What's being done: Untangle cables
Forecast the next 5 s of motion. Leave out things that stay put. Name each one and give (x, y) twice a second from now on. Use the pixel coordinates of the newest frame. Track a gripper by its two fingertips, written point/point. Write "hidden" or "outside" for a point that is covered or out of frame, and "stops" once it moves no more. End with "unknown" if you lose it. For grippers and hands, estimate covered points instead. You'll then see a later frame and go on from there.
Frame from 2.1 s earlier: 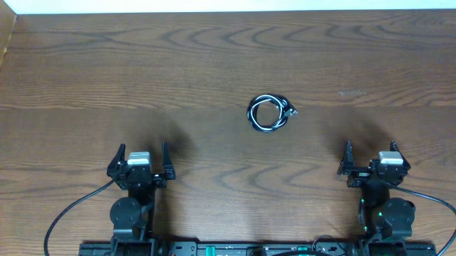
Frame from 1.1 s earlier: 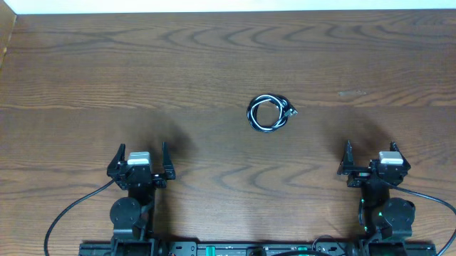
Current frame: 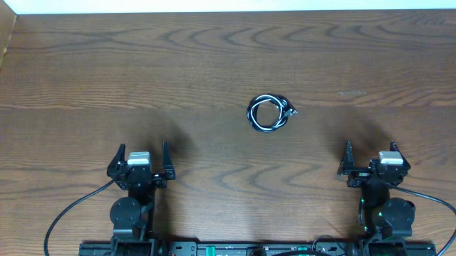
left gripper: (123, 144)/(165, 142) (123, 144)/(165, 142) (123, 144)/(165, 142) (126, 143)/(167, 142) (128, 153)/(170, 152) (124, 148)/(170, 148) (125, 145)/(172, 146) (131, 142)/(173, 143) (139, 135)/(166, 135) (146, 127)/(159, 127) (141, 121)/(177, 123)
right gripper: (348, 140)/(393, 141) (348, 140)/(393, 141) (348, 140)/(393, 141) (348, 140)/(393, 141) (347, 141)/(392, 141) (344, 145)/(389, 144) (352, 148)/(399, 145) (359, 143)/(404, 138) (344, 127)/(367, 122) (329, 111)/(330, 107) (330, 107)/(330, 104)

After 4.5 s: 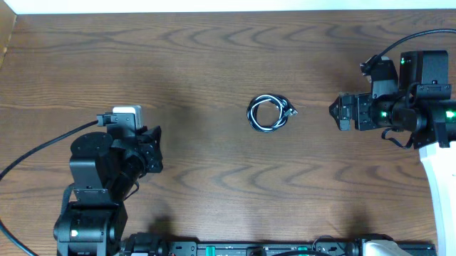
left gripper: (146, 127)/(159, 127) (141, 121)/(177, 123) (173, 106)/(206, 117) (216, 104)/(242, 120) (235, 105)/(258, 122) (246, 105)/(267, 121) (248, 104)/(268, 117) (248, 104)/(265, 114) (249, 107)/(259, 113) (248, 108)/(253, 111) (243, 106)/(248, 109)
right gripper: (329, 111)/(330, 107) (330, 107)/(330, 104) (329, 106)/(330, 102) (326, 107)/(326, 103) (329, 110)/(330, 106) (336, 113)/(337, 109) (336, 117)/(337, 112) (335, 119)/(335, 115) (334, 119)/(335, 115) (329, 120)/(330, 116) (316, 121)/(317, 118)

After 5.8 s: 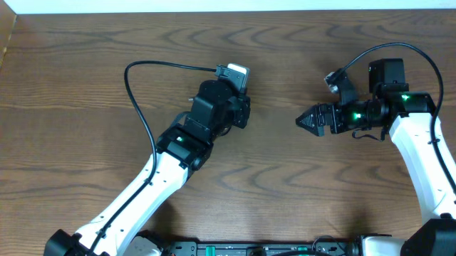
black cable: hidden hidden (212, 110) (212, 110) (212, 110) hidden hidden hidden (265, 89) (281, 104) (279, 104)
white cable: hidden hidden (211, 110) (211, 110) (211, 110) hidden hidden hidden (264, 87) (280, 101) (278, 101)
left gripper: (237, 103)/(241, 105) (228, 104)/(241, 111) (220, 105)/(240, 118) (219, 107)/(238, 120) (219, 109)/(234, 121) (224, 104)/(235, 113) (230, 97)/(238, 102) (240, 91)/(244, 94) (262, 96)/(264, 99) (280, 106)/(281, 109) (278, 106)/(279, 109)
right gripper: (296, 123)/(296, 120) (298, 123)/(298, 120) (300, 124)/(300, 121) (301, 125)/(301, 123) (302, 126)/(302, 123) (303, 125)/(303, 122) (304, 124)/(304, 122) (303, 122)/(303, 119) (297, 113)/(297, 110) (293, 109)/(294, 104) (283, 112)/(290, 96)

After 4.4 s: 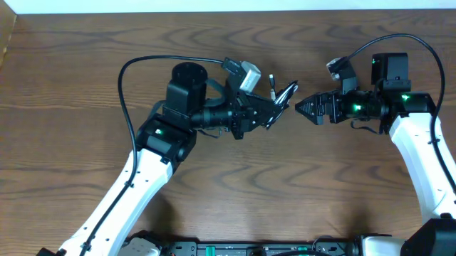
black cable: (281, 104) (279, 104) (278, 104) (278, 104) (276, 104) (275, 102) (274, 103) (273, 104) (272, 106) (270, 108) (270, 111)
white cable: (281, 101) (279, 101) (277, 102) (278, 103) (276, 103) (275, 102) (274, 103) (273, 105) (271, 107) (269, 110) (268, 112)
left gripper: (280, 106)/(281, 109) (278, 106)/(279, 109) (277, 106)/(278, 109) (278, 107)/(279, 110) (278, 107)/(279, 110) (278, 106)/(278, 109) (276, 105)/(277, 108) (276, 106)/(277, 109) (274, 109)/(275, 111) (273, 111)/(273, 114) (272, 114)/(273, 117)
right gripper: (295, 109)/(295, 106) (285, 112)/(291, 98) (277, 113)/(287, 90) (279, 107)/(285, 89) (276, 105)/(276, 92) (274, 112)/(279, 89) (275, 112)/(278, 92) (279, 104)/(279, 99) (282, 103)/(283, 94) (284, 102)/(288, 88) (284, 100)/(288, 85)

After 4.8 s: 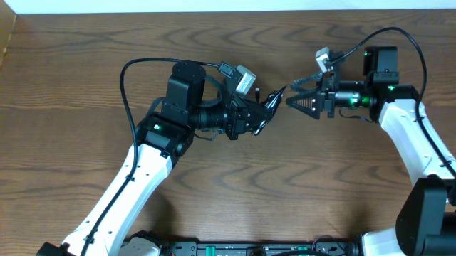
black cable: (269, 109) (271, 113) (271, 114) (271, 122) (270, 131) (270, 130) (271, 120) (268, 129) (263, 152) (261, 156) (261, 156)
white cable: (268, 111) (269, 114) (271, 116) (272, 123) (273, 131) (272, 130) (269, 123) (265, 132) (260, 152) (259, 156) (259, 156)
left gripper: (271, 113)/(272, 116) (274, 116)/(274, 119) (274, 118)/(275, 121) (275, 121)/(275, 124) (275, 122)/(276, 125) (275, 122)/(276, 125) (273, 116)/(274, 119) (268, 111)/(269, 114) (262, 108)/(263, 111) (256, 108)/(256, 111) (249, 110)/(250, 113)
right gripper: (286, 102)/(290, 85) (282, 98)/(284, 85) (283, 92)/(283, 89) (279, 94)/(279, 90) (275, 102)/(275, 86) (271, 101)/(271, 90) (286, 91)/(286, 87) (297, 92)/(297, 89) (300, 101)/(300, 98) (293, 120)/(296, 115) (284, 140)/(291, 133)

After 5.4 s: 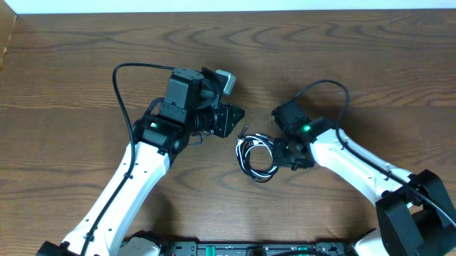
black cable: (261, 156) (261, 156) (256, 153) (260, 141) (278, 129) (280, 118) (279, 118) (278, 119) (278, 117) (274, 121) (270, 125)
white cable: (259, 156) (259, 156) (254, 151) (258, 138) (277, 125) (281, 114) (281, 113) (280, 114) (280, 114) (275, 121) (270, 128)
left gripper: (244, 111)/(244, 114) (242, 112)/(243, 115) (241, 115)/(242, 118) (241, 121)/(246, 129) (244, 127)/(258, 147) (265, 135)/(275, 156) (272, 130)/(282, 152) (274, 123)/(285, 147) (273, 122)/(280, 141) (271, 123)/(276, 136) (269, 124)/(272, 130)
right gripper: (276, 156)/(286, 147) (273, 155)/(280, 148) (268, 150)/(272, 145) (270, 135)/(271, 131) (284, 116)/(284, 112) (284, 105)/(285, 102) (285, 104)/(286, 100) (286, 104)/(286, 100) (284, 104)/(285, 100) (289, 104)/(290, 100) (295, 103)/(296, 100)

